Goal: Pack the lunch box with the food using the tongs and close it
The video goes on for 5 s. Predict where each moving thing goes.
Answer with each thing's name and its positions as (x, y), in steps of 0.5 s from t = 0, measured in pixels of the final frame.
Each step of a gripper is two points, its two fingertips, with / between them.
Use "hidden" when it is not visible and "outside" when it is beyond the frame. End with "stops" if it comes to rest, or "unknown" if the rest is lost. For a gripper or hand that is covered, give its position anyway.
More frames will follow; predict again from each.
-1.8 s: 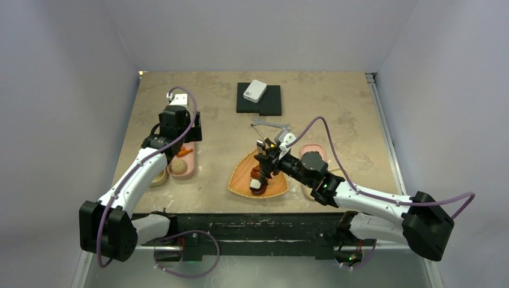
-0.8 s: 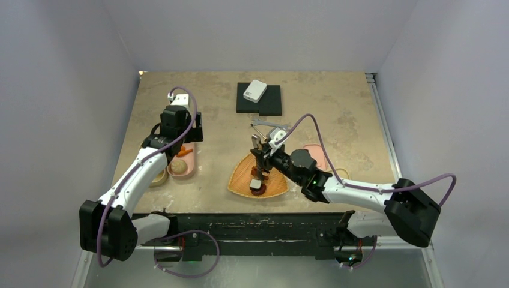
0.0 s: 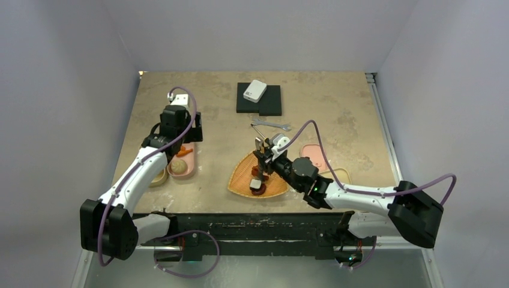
pink lunch box: (182, 157) (182, 157) (184, 157) (195, 156) (206, 156) (214, 154) stops
round beige bun: (179, 166) (179, 166) (181, 166) (190, 165) (201, 164) (210, 163) stops
orange chicken drumstick: (184, 151) (184, 151) (184, 151) hidden hidden (216, 147) stops
robot's left gripper: (177, 133)/(198, 132) (176, 139)/(196, 136) (186, 147)/(200, 146) (200, 158)/(203, 158) (221, 158)/(222, 158) (225, 148)/(237, 148) (214, 125)/(232, 128) (207, 127)/(225, 129) stops
robot's right gripper: (254, 150)/(258, 147) (259, 151)/(263, 148) (258, 153)/(262, 150) (260, 152)/(264, 149) (263, 153)/(267, 152) (266, 154)/(270, 154) (256, 142)/(262, 139) (247, 143)/(253, 140) (242, 146)/(247, 143) (243, 147)/(248, 145) (249, 143)/(253, 142)

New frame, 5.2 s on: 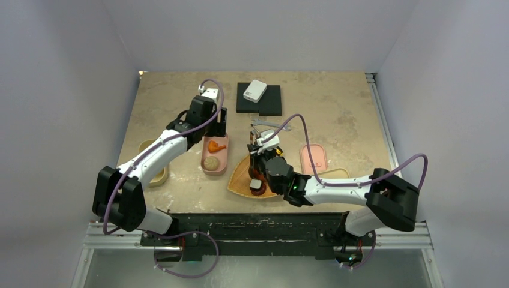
black-tipped metal tongs: (254, 155) (252, 156) (254, 155) (258, 151) (257, 151) (251, 152) (246, 156) (242, 159) (243, 158) (249, 153) (247, 156)
robot's left gripper: (204, 127)/(223, 129) (204, 127)/(223, 129) (204, 127)/(223, 129) (202, 125)/(222, 127) (195, 123)/(215, 123) stops
robot's right gripper: (248, 144)/(253, 142) (246, 146)/(253, 143) (249, 145)/(250, 144) (255, 140)/(256, 139) (254, 139)/(256, 139) (246, 143)/(248, 142) (235, 149)/(240, 145) (232, 153)/(237, 148) (234, 154)/(237, 151) (241, 144)/(245, 141) (240, 151)/(244, 149)

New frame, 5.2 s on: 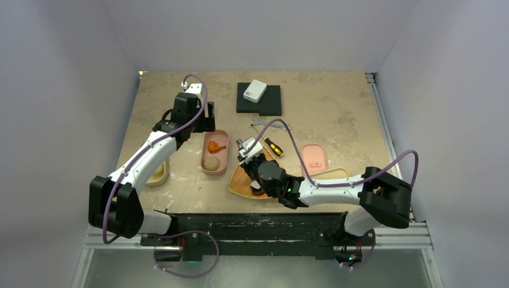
black-tipped metal tongs: (246, 158) (247, 157) (246, 156) (243, 157) (240, 159) (239, 160) (242, 157) (252, 146) (258, 145) (253, 162) (251, 163)
robot's left gripper: (194, 123)/(214, 123) (194, 123)/(214, 123) (194, 123)/(214, 123) (194, 123)/(213, 122) (194, 123)/(213, 123) (195, 123)/(215, 123) (200, 114)/(219, 118) (224, 122)/(236, 134) (250, 139)/(253, 155) (260, 150)/(258, 163) (263, 156)/(263, 158)
robot's right gripper: (239, 152)/(244, 148) (240, 150)/(241, 149) (247, 139)/(248, 139) (239, 147)/(242, 145) (230, 151)/(237, 146) (227, 154)/(233, 148) (233, 147)/(235, 145) (245, 121)/(248, 119) (249, 132)/(250, 129) (243, 148)/(243, 145) (242, 147)/(243, 142)

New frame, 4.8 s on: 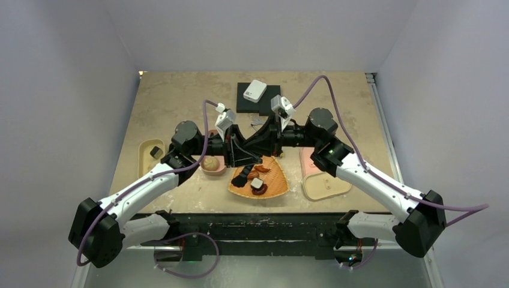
black-tipped metal tongs: (251, 163) (251, 163) (243, 152) (232, 144) (230, 144) (230, 144) (229, 143) (230, 142) (230, 142) (233, 144) (239, 147)
robot's left gripper: (263, 157)/(262, 160) (262, 156)/(262, 158) (248, 140)/(249, 142) (235, 133)/(237, 134) (234, 132)/(236, 133) (230, 131)/(240, 134) (233, 130)/(237, 132) (231, 133)/(238, 135) (232, 133)/(237, 134) (233, 133)/(236, 134) (236, 138)/(239, 139)
robot's right gripper: (242, 147)/(242, 144) (247, 143)/(251, 124) (258, 125)/(269, 110) (226, 124)/(239, 118) (224, 115)/(233, 113) (225, 114)/(228, 113) (222, 116)/(226, 115) (223, 117)/(226, 115) (222, 117)/(226, 115) (222, 118)/(226, 116) (227, 116)/(249, 108)

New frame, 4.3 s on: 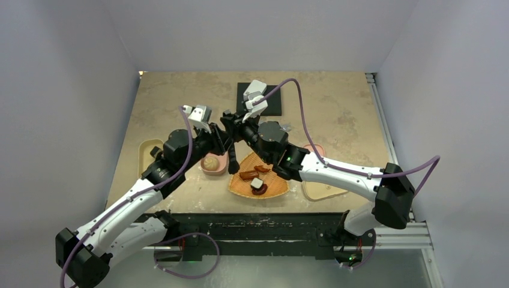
black-tipped metal tongs: (231, 142) (237, 146) (243, 149) (245, 149) (245, 148) (243, 152) (243, 156) stops
robot's left gripper: (232, 132)/(235, 133) (235, 135)/(237, 136) (247, 142)/(250, 144) (247, 145)/(251, 149) (250, 143)/(253, 147) (249, 147)/(252, 151) (249, 154)/(251, 159) (249, 153)/(252, 158) (249, 150)/(252, 155) (248, 154)/(250, 159) (249, 157)/(251, 160)
robot's right gripper: (222, 117)/(226, 115) (222, 121)/(239, 114) (261, 107)/(283, 103) (266, 112)/(288, 109) (266, 114)/(288, 111) (271, 116)/(293, 114) (283, 112)/(306, 111) (283, 115)/(306, 115) stops

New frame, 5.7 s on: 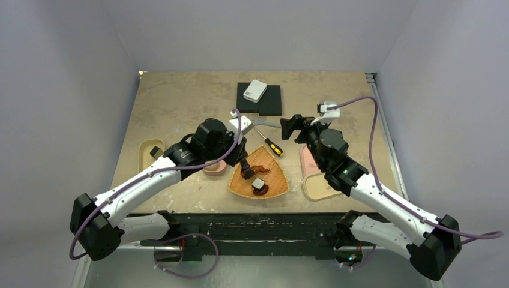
black-tipped metal tongs: (241, 154) (224, 138) (207, 129) (210, 135) (210, 136) (210, 138) (209, 138) (205, 135) (209, 131) (218, 134) (226, 138)
reddish-brown sausage: (249, 172) (234, 154) (217, 143) (219, 149) stops
robot's left gripper: (245, 152)/(248, 154) (222, 131)/(225, 132) (207, 124)/(211, 125) (210, 130)/(214, 130) (209, 130)/(215, 130) (209, 129)/(213, 129) (209, 130)/(213, 130) (206, 124)/(210, 125) (208, 117)/(213, 118) (224, 124)/(228, 125) (226, 125)/(230, 126)
robot's right gripper: (282, 118)/(305, 117) (286, 117)/(310, 117) (289, 116)/(312, 117) (289, 116)/(313, 117) (288, 117)/(312, 117) (287, 117)/(311, 118) (287, 118)/(311, 118) (283, 120)/(305, 116) (248, 140)/(264, 125) (225, 152)/(240, 135) (224, 148)/(229, 142)

